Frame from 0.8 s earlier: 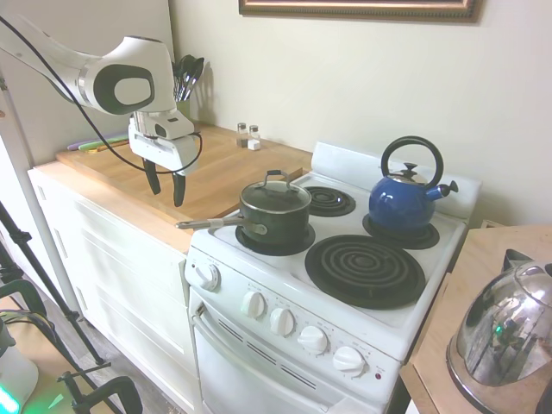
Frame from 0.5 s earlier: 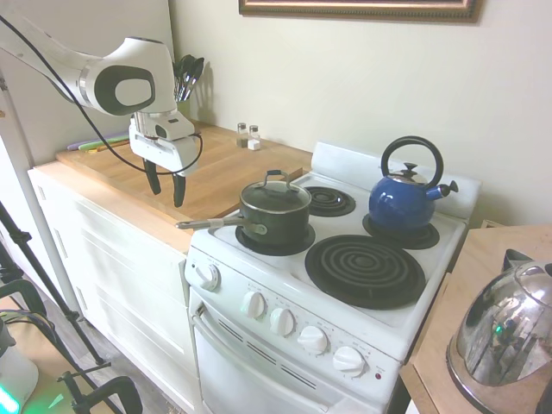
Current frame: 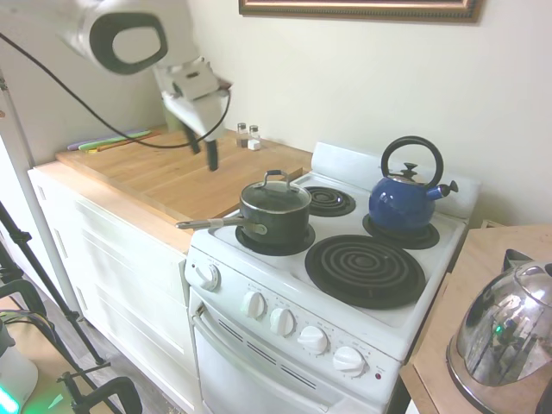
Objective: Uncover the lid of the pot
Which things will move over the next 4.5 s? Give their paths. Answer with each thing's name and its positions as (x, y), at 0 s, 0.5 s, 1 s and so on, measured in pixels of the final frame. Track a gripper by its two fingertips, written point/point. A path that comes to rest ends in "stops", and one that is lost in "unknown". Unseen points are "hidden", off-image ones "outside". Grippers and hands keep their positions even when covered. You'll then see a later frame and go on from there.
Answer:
glass pot lid: (276, 195) (276, 195) (276, 195) (276, 195) (273, 181) (269, 164) (244, 152) (227, 168) (225, 180) (225, 181)
robot gripper: (197, 153)/(213, 170) (257, 165)/(266, 184) (267, 171)/(273, 184) (273, 176)/(277, 183) (272, 163)/(275, 168) (268, 146)/(271, 150) (244, 137)/(247, 140) (228, 155)/(231, 158) (223, 168)/(226, 170) (222, 167)/(228, 170)

